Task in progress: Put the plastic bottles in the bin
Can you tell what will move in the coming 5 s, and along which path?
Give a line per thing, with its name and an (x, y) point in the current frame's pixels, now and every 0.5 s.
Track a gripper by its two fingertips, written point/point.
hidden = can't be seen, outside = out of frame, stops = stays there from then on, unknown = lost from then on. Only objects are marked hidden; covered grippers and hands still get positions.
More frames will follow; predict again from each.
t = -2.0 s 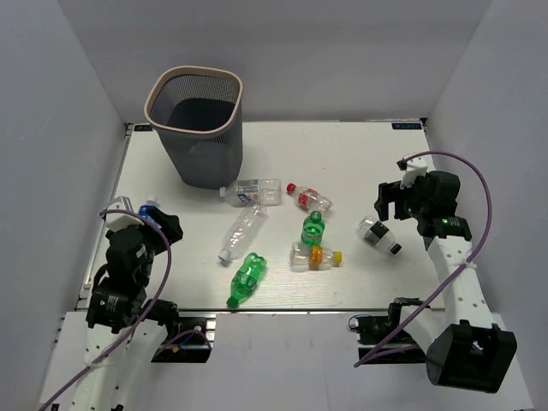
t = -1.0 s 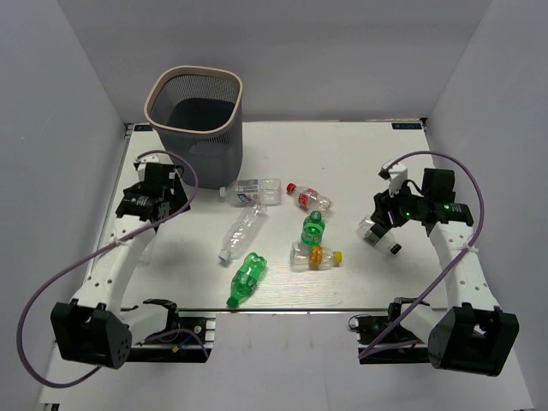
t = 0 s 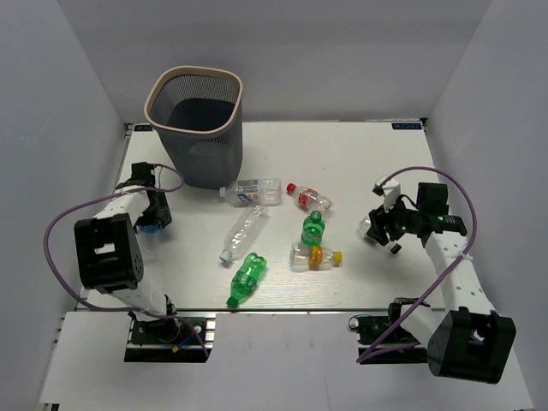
clear bottle with blue label: (149, 230) (166, 214) (197, 179) (190, 103) (191, 93) (203, 148) stops
small green bottle: (313, 229) (313, 229) (313, 229) (313, 229) (313, 229) (313, 229) (313, 229) (313, 226) (299, 205) (246, 147) (214, 118)
robot's left gripper: (137, 231)/(161, 226) (155, 218)/(170, 214) (192, 185)/(205, 188) (184, 97)/(196, 95) (175, 79)/(194, 71) (174, 103)/(196, 100) (200, 209)/(217, 211) (203, 235)/(220, 232) (203, 239)/(221, 232) (202, 242)/(221, 235) (203, 237)/(222, 232)
robot's right gripper: (368, 233)/(380, 222) (357, 229)/(361, 220) (345, 224)/(349, 207) (338, 218)/(343, 202) (334, 232)/(341, 210) (326, 240)/(328, 214) (312, 237)/(313, 212) (310, 234)/(311, 215) (301, 197)/(302, 176) (233, 112)/(238, 89) (208, 117)/(221, 94)

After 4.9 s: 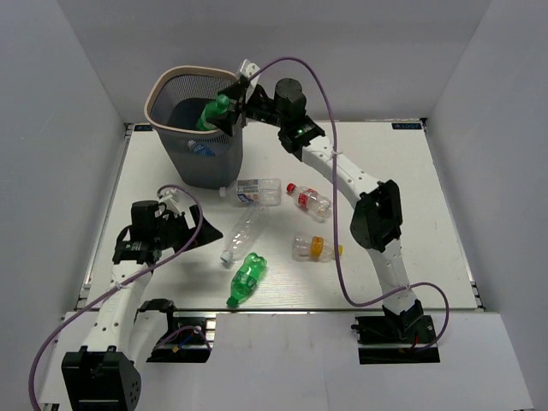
small green bottle: (213, 115) (216, 131) hidden hidden hidden hidden hidden hidden hidden hidden hidden
clear unlabelled bottle: (245, 233) (246, 234) (247, 236) (247, 226) hidden hidden hidden (192, 124) stops
red-capped cola bottle: (310, 200) (310, 200) (310, 200) (310, 200) (310, 200) (310, 200) (309, 201) (308, 199) (304, 200) (278, 163) (247, 119)
yellow-capped bottle with orange label: (317, 247) (316, 257) stops
robot's left gripper: (202, 241)/(221, 234) (214, 225)/(235, 223) (232, 230)/(257, 234) (242, 223)/(253, 226) (260, 119)/(276, 122) (179, 80)/(203, 70) (190, 94)/(222, 90) (214, 202)/(240, 208) (221, 237)/(245, 238) (229, 239)/(252, 241) (234, 243)/(256, 246)
robot's right gripper: (207, 116)/(219, 93) (265, 81)/(275, 72) (324, 174)/(336, 166) (334, 182)/(337, 180) (325, 197)/(339, 186) (326, 199)/(340, 187) (312, 205)/(326, 193) (310, 207)/(326, 193) (309, 210)/(319, 199) (303, 183)/(312, 169) (253, 115)/(262, 95)

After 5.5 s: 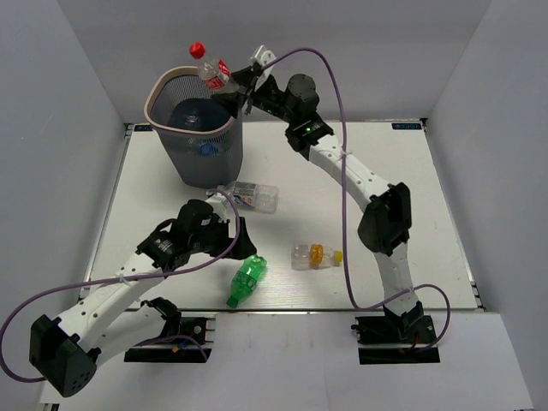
red-capped cola bottle: (215, 72) (195, 90) hidden hidden hidden hidden hidden hidden hidden hidden hidden
large green bottle: (247, 279) (247, 279) (247, 279) (247, 279) (247, 279) (247, 279) (245, 260) (233, 166) hidden (208, 133) (210, 139)
robot's left gripper: (232, 246)/(256, 250) (231, 250)/(255, 254) (234, 255)/(259, 260) (244, 256)/(271, 261) (239, 259)/(267, 264) (242, 264)/(265, 268) (250, 254)/(270, 259) (271, 131)/(296, 133) (187, 61)/(213, 51) (163, 67)/(194, 53) (235, 95)/(263, 101)
robot's right gripper: (212, 94)/(223, 77) (195, 110)/(207, 92) (207, 105)/(221, 83) (304, 125)/(316, 111) (328, 197)/(340, 186) (333, 198)/(346, 187) (338, 203)/(351, 192) (341, 211)/(354, 201) (345, 217)/(358, 206) (348, 216)/(363, 204) (357, 220)/(373, 210)

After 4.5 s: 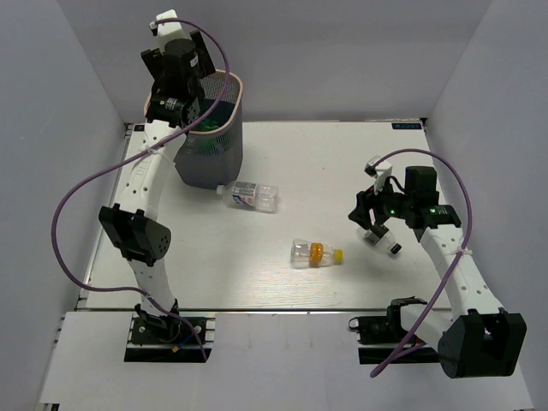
black-capped bottle with black label: (379, 235) (379, 235) (379, 235) (379, 233) (365, 216) (298, 122) (225, 83) (198, 109) (193, 144) stops
robot's left gripper: (165, 68)/(197, 55) (245, 114)/(270, 122) (252, 221)/(273, 228) (255, 252)/(277, 258) (259, 260)/(281, 267) (265, 270)/(287, 278) (264, 278)/(286, 286) (278, 254)/(303, 256) (289, 252)/(316, 239) (295, 273)/(318, 255) (304, 265)/(324, 243)
robot's right gripper: (349, 216)/(363, 204) (359, 221)/(375, 211) (368, 229)/(384, 219) (368, 231)/(381, 222) (357, 215)/(367, 205) (287, 117)/(293, 102) (216, 76)/(224, 60) (204, 99)/(220, 79) (347, 124)/(347, 124) (367, 184)/(367, 184) (368, 199)/(368, 199)

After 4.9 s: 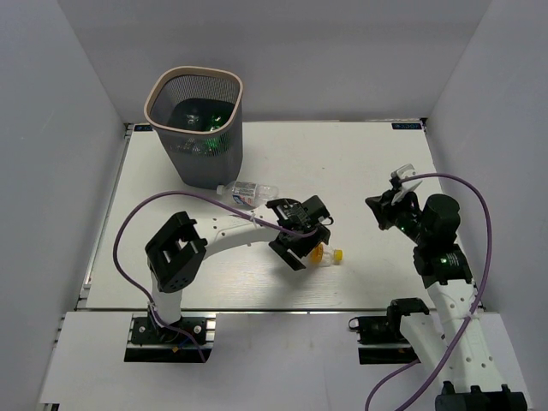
yellow-capped bottle with orange label: (316, 254) (308, 256) (303, 204) hidden (213, 143) stops
wide clear bottle with white label: (249, 195) (249, 195) (249, 195) (249, 195) (249, 195) (249, 195) (249, 195) (247, 196) (255, 183) (239, 110) (210, 73)
robot's left gripper: (304, 265)/(324, 244) (299, 261)/(312, 246) (298, 207)/(318, 201) (214, 104)/(236, 92) (173, 98)/(201, 83) (201, 137)/(231, 138) (193, 233)/(218, 234) (200, 239)/(225, 237) (200, 243)/(224, 241) (206, 238)/(229, 237) (209, 238)/(232, 237)
robot's right gripper: (367, 198)/(367, 198) (363, 207)/(376, 200) (356, 213)/(366, 207) (348, 210)/(353, 206) (332, 217)/(345, 198) (296, 212)/(299, 189) (274, 204)/(277, 182) (266, 206)/(269, 192) (283, 212)/(281, 193) (265, 139)/(270, 116) (225, 107)/(234, 87)

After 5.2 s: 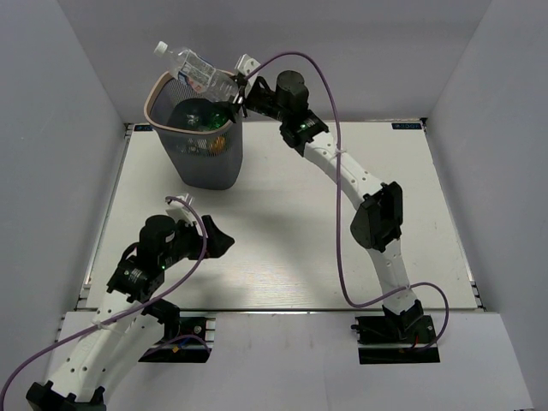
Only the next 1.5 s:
wide clear bottle with white label: (199, 74) (189, 97) (200, 136) (202, 137)
robot's left gripper: (210, 240)/(233, 239) (209, 245)/(232, 245) (211, 237)/(234, 237) (218, 219)/(240, 221)
robot's right gripper: (213, 101)/(224, 81) (197, 112)/(213, 88) (229, 101)/(252, 78) (325, 210)/(349, 191)

